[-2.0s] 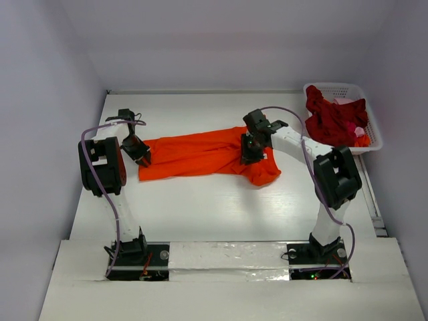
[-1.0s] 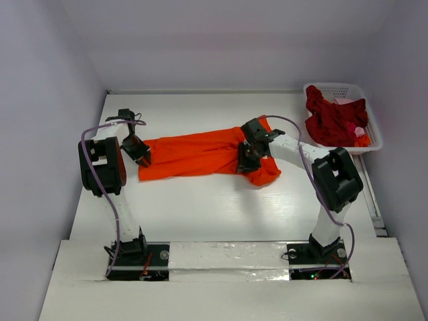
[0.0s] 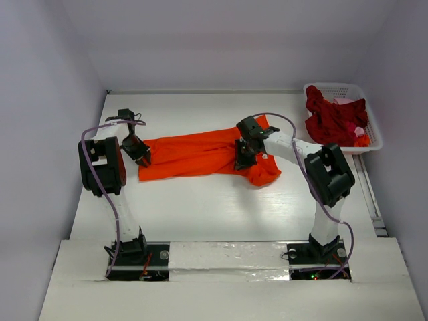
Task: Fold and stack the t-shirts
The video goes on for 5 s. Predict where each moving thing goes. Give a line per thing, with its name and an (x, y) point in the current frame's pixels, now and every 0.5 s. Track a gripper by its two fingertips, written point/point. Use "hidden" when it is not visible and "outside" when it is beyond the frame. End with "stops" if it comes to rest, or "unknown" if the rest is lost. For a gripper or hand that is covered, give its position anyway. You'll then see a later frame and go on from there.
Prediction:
robot's right gripper: (234, 169)/(236, 169) (237, 169)/(237, 169) (245, 160)/(245, 160) (254, 154)/(254, 154) (266, 151)/(266, 151) (270, 144)/(270, 144) (271, 142)/(271, 142) (271, 141)/(273, 142) (278, 136)/(284, 137) (280, 131)/(287, 132) (254, 154)/(260, 154)

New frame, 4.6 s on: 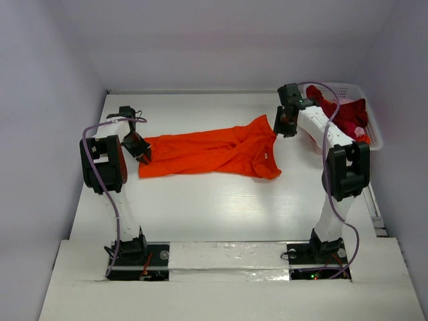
robot's right gripper: (278, 135)/(284, 136) (255, 156)/(262, 156) (255, 158)/(261, 158) (252, 163)/(258, 162) (252, 169)/(258, 168) (256, 168)/(256, 168) (259, 166)/(259, 166) (265, 160)/(265, 160) (273, 149)/(273, 149) (280, 149)/(280, 149) (275, 148)/(284, 151)

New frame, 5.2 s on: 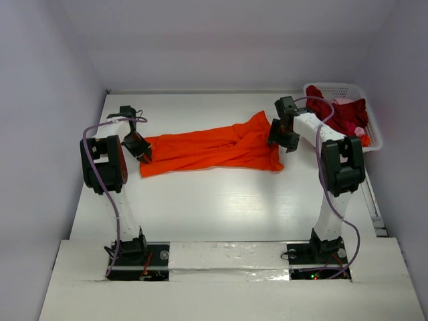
robot's left gripper: (147, 162)/(150, 160) (136, 135)/(139, 133) (148, 144)/(149, 143) (153, 143)/(154, 142) (155, 146)/(157, 146) (159, 154)/(161, 153) (162, 155)/(164, 154) stops
robot's right gripper: (273, 147)/(287, 151) (284, 139)/(285, 140) (262, 131)/(262, 131) (258, 129)/(258, 129) (254, 142)/(254, 142) (250, 143)/(250, 143) (247, 143)/(247, 143) (246, 134)/(246, 134) (255, 138)/(255, 138) (264, 132)/(264, 132) (260, 143)/(260, 143)

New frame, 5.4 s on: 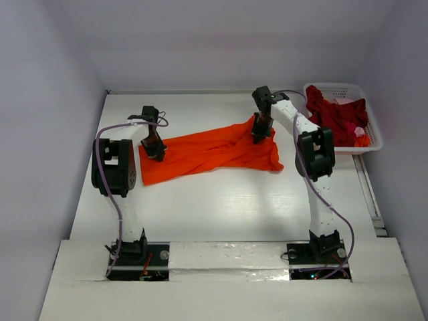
robot's left gripper: (161, 161)/(162, 161) (161, 165)/(162, 165) (161, 171)/(162, 170) (166, 179)/(168, 179) (166, 184)/(168, 183) (158, 154)/(159, 153) (143, 157)/(145, 156) (140, 162)/(142, 161) (135, 160)/(136, 159) (133, 157)/(134, 156) (137, 159)/(139, 158)
robot's right gripper: (255, 144)/(255, 144) (252, 145)/(252, 145) (252, 142)/(252, 142) (251, 142)/(251, 142) (249, 138)/(249, 138) (252, 135)/(252, 135) (216, 128)/(216, 128) (205, 179)/(205, 179) (183, 175)/(183, 175) (167, 189)/(167, 189) (166, 191)/(166, 191)

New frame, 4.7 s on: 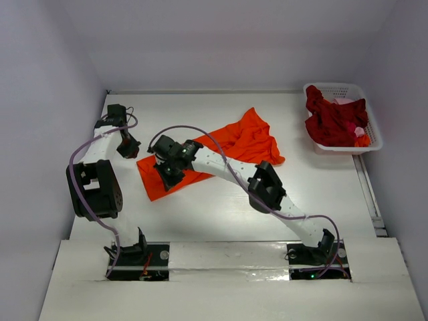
orange t-shirt: (215, 153) (215, 153) (215, 153) (214, 153) (216, 156) (220, 160) (224, 167) (230, 177) (234, 185) (236, 190) (236, 190)
robot's left gripper: (134, 157)/(135, 156) (138, 161)/(140, 160) (139, 163)/(140, 162) (142, 167)/(143, 166) (140, 176)/(141, 175) (142, 176)/(143, 175) (141, 163)/(142, 162) (143, 162)/(144, 161) (143, 162)/(145, 161) (144, 161)/(145, 160) (167, 152)/(168, 151)
robot's right gripper: (166, 191)/(166, 191) (165, 187)/(165, 187) (170, 175)/(170, 175) (171, 179)/(171, 179) (179, 184)/(179, 184) (190, 191)/(190, 191) (203, 199)/(203, 199) (216, 214)/(216, 214) (228, 227)/(228, 227) (245, 239)/(245, 239) (238, 200)/(238, 200)

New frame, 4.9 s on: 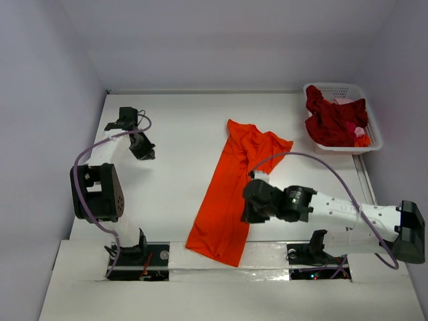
orange t-shirt: (236, 190) (236, 190) (236, 190) (236, 190) (236, 190) (236, 190) (234, 188) (229, 182) (225, 176) (222, 171) (221, 170)
robot's left gripper: (154, 158)/(155, 157) (198, 134)/(199, 134) (226, 126)/(227, 126) (240, 134)/(241, 133) (241, 135)/(242, 135) (239, 138)/(240, 137) (236, 136)/(237, 136) (223, 130)/(225, 130) (212, 126)/(213, 126) (204, 124)/(205, 124) (202, 124)/(203, 123)
robot's right gripper: (242, 218)/(242, 218) (252, 161)/(252, 161) (265, 143)/(265, 143) (266, 140)/(266, 140) (266, 138)/(266, 138) (269, 141)/(269, 141) stops

